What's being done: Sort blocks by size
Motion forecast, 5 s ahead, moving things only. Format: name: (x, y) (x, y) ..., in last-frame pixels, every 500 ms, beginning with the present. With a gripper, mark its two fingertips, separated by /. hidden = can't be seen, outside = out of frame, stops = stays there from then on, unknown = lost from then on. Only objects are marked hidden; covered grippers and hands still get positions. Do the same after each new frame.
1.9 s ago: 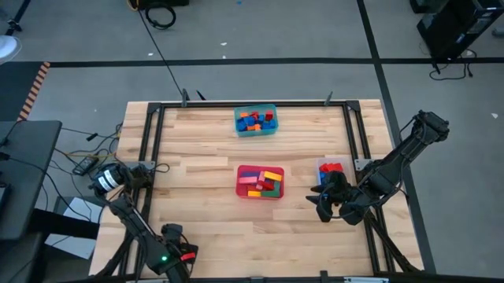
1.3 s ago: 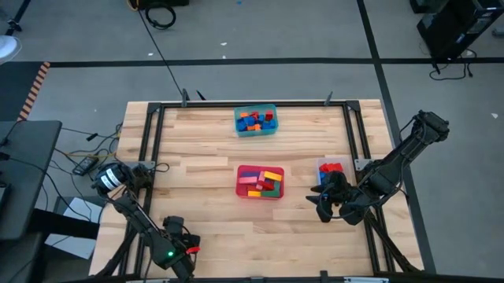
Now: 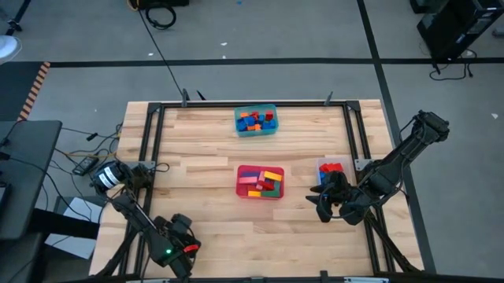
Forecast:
robot's left gripper: (177, 227)/(187, 233) (180, 230)/(187, 234) (209, 212)/(216, 216) (239, 159)/(244, 165) (259, 118)/(262, 123) (261, 112)/(264, 118) (263, 110)/(267, 117) (263, 109)/(268, 118) (262, 105)/(268, 113) (264, 116)/(268, 126) (239, 142)/(243, 153)
robot's right gripper: (306, 197)/(310, 190) (306, 198)/(310, 190) (305, 196)/(309, 189) (304, 197)/(308, 190) (299, 182)/(304, 176) (296, 166)/(302, 162) (295, 165)/(302, 161) (295, 165)/(301, 162) (297, 172)/(303, 166) (314, 169)/(319, 161) (314, 175)/(315, 166)

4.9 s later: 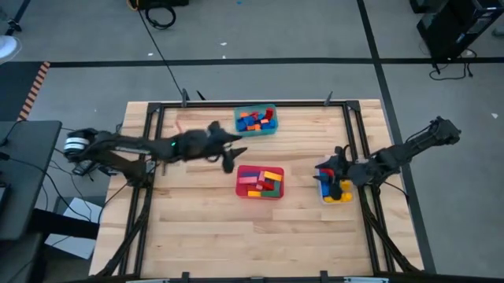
robot's left gripper: (245, 137)/(249, 148) (220, 161)/(219, 172) (209, 164)/(208, 175) (200, 165)/(199, 176) (197, 155)/(197, 167) stops
robot's right gripper: (313, 177)/(315, 168) (313, 175)/(314, 166) (310, 168)/(310, 159) (308, 166)/(308, 158) (307, 165)/(307, 157) (307, 162)/(308, 153) (310, 171)/(308, 161) (319, 172)/(316, 163) (316, 174)/(314, 165) (312, 173)/(311, 163) (311, 174)/(310, 164)

